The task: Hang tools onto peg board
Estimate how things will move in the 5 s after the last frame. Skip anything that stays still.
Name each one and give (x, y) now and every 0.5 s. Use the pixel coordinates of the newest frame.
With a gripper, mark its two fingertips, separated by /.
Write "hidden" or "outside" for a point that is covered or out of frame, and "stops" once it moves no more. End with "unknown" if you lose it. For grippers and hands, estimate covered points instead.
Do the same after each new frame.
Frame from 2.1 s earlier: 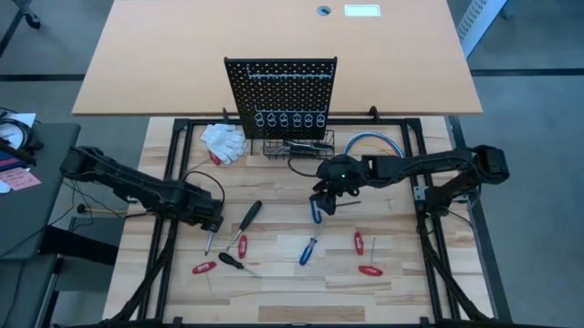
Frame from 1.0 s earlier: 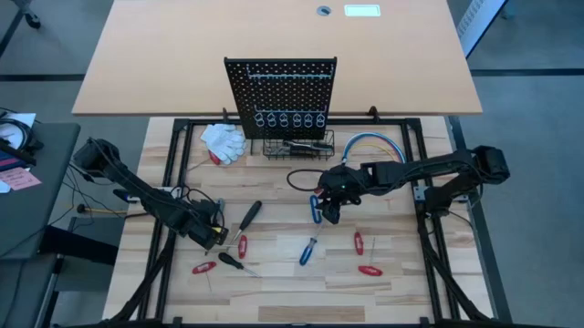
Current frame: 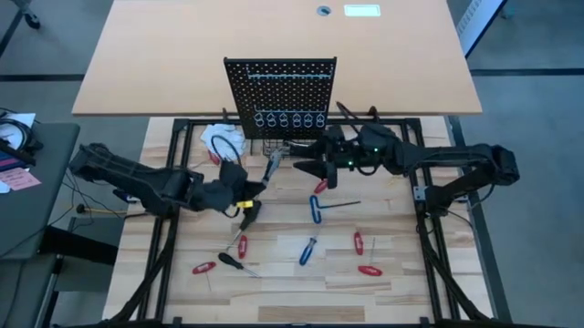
grey-handled screwdriver: (269, 171) (276, 163) (280, 152) (284, 145) (279, 133) (261, 96) (252, 61) (254, 63) (255, 66) stops
robot's left gripper: (264, 183)/(264, 183) (277, 173)/(277, 173) (277, 174)/(277, 175) (272, 172)/(276, 178) (279, 171)/(279, 172) (259, 126)/(259, 126) (257, 98)/(257, 98) (261, 98)/(261, 98) (260, 102)/(262, 103) (247, 112)/(254, 115) (245, 169)/(250, 176)
robot's right gripper: (294, 164)/(294, 153) (281, 173)/(280, 161) (273, 157)/(273, 152) (279, 143)/(279, 138) (279, 144)/(280, 139) (308, 122)/(309, 109) (309, 130)/(311, 117) (308, 130)/(311, 117) (307, 132)/(311, 119) (308, 137)/(311, 123) (324, 202)/(325, 184)

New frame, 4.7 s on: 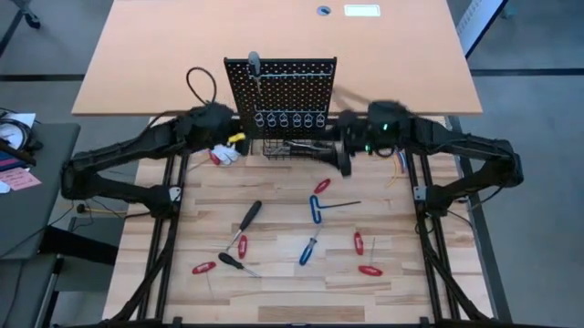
long black-handled screwdriver: (245, 223) (245, 223) (245, 223) (247, 221) (249, 207) (265, 187) (280, 171) (288, 160) (290, 151) (291, 140) (293, 129)
robot's left gripper: (244, 122)/(251, 126) (240, 195)/(245, 202) (228, 231)/(235, 236) (233, 227)/(238, 231) (238, 218)/(239, 218) (259, 196)/(260, 197) (279, 176)/(279, 176) (281, 173)/(282, 175) (281, 169)/(285, 175) (287, 174)/(288, 175) (285, 151)/(285, 151)
robot's right gripper: (309, 154)/(312, 138) (329, 210)/(332, 195) (325, 221)/(328, 206) (321, 220)/(325, 206) (313, 210)/(317, 197) (307, 203)/(310, 191) (286, 175)/(285, 163) (283, 157)/(284, 150) (288, 148)/(288, 143) (288, 149)/(288, 143) (296, 136)/(299, 122)

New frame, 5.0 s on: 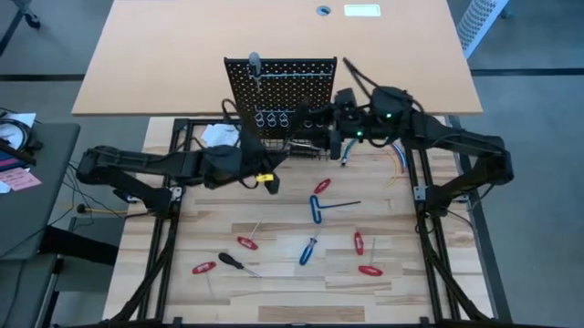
long black-handled screwdriver: (293, 128) (279, 88) (266, 59) (267, 60) (268, 61) stops
robot's left gripper: (285, 149)/(285, 149) (278, 109)/(278, 109) (272, 94)/(272, 94) (271, 95)/(271, 95) (272, 95)/(272, 95) (271, 95)/(271, 95) (276, 98)/(276, 99) (270, 105)/(276, 107) (265, 118)/(272, 123) (264, 151)/(268, 156) (254, 194)/(258, 199)
robot's right gripper: (297, 135)/(300, 121) (304, 139)/(306, 124) (304, 140)/(306, 125) (303, 138)/(307, 123) (303, 137)/(307, 123) (303, 137)/(307, 123) (303, 138)/(307, 123) (303, 138)/(307, 124) (303, 161)/(308, 145) (334, 215)/(337, 200) (331, 243)/(323, 229)

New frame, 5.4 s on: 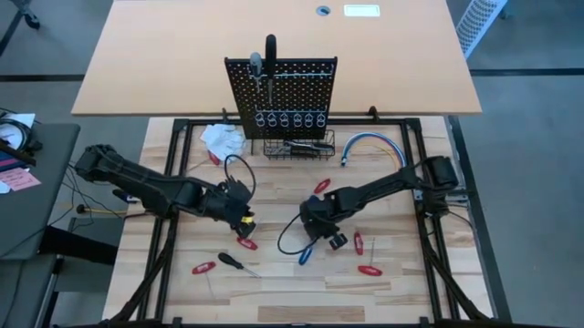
grey-handled screwdriver: (256, 69) (257, 69) (257, 69) (254, 70) (250, 70) (250, 69) (256, 90) stops
long black-handled screwdriver: (271, 65) (271, 65) (271, 65) (269, 66) (264, 67) (257, 72) (263, 87) stops
blue-handled screwdriver: (309, 248) (293, 216) (285, 105) (283, 65) (278, 65) (276, 67) (273, 73) (273, 73) (273, 74) (275, 70) (277, 114)
metal screwdriver rack: (291, 75) (291, 75) (291, 75) (289, 76) (283, 78) (278, 86) (261, 93) stops
robot's left gripper: (250, 208)/(254, 213) (223, 187)/(228, 191) (214, 173)/(218, 178) (213, 171)/(217, 177) (214, 170)/(218, 175) stops
robot's right gripper: (320, 235)/(316, 229) (310, 219)/(310, 219) (273, 133)/(273, 133) (283, 85)/(283, 85) (278, 89)/(278, 89) (277, 91)/(277, 91) (277, 96)/(277, 96) (277, 96)/(277, 96) (277, 96)/(277, 96) (277, 94)/(277, 94) (289, 159)/(289, 159)

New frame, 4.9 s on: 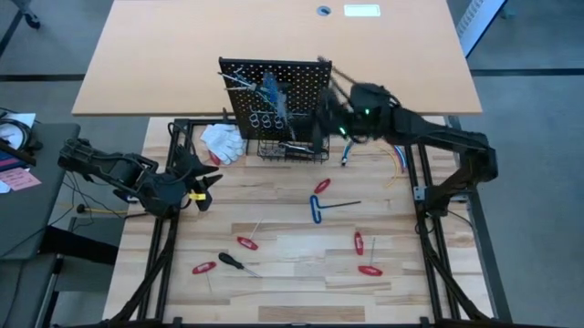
blue-handled screwdriver: (276, 98) (280, 176) (282, 223) stops
robot's left gripper: (218, 168)/(221, 174) (218, 169)/(221, 175) (218, 173)/(222, 178) (217, 171)/(221, 175) (215, 166)/(219, 169) (198, 154)/(200, 157) (219, 184)/(219, 186) (224, 197)/(224, 197) (230, 199)/(230, 199) stops
robot's right gripper: (283, 116)/(283, 116) (311, 232)/(312, 232) (310, 222)/(311, 214) (343, 189)/(342, 185) (373, 171)/(373, 170) (377, 167)/(377, 167) (372, 174)/(372, 174) (370, 182)/(370, 181) stops

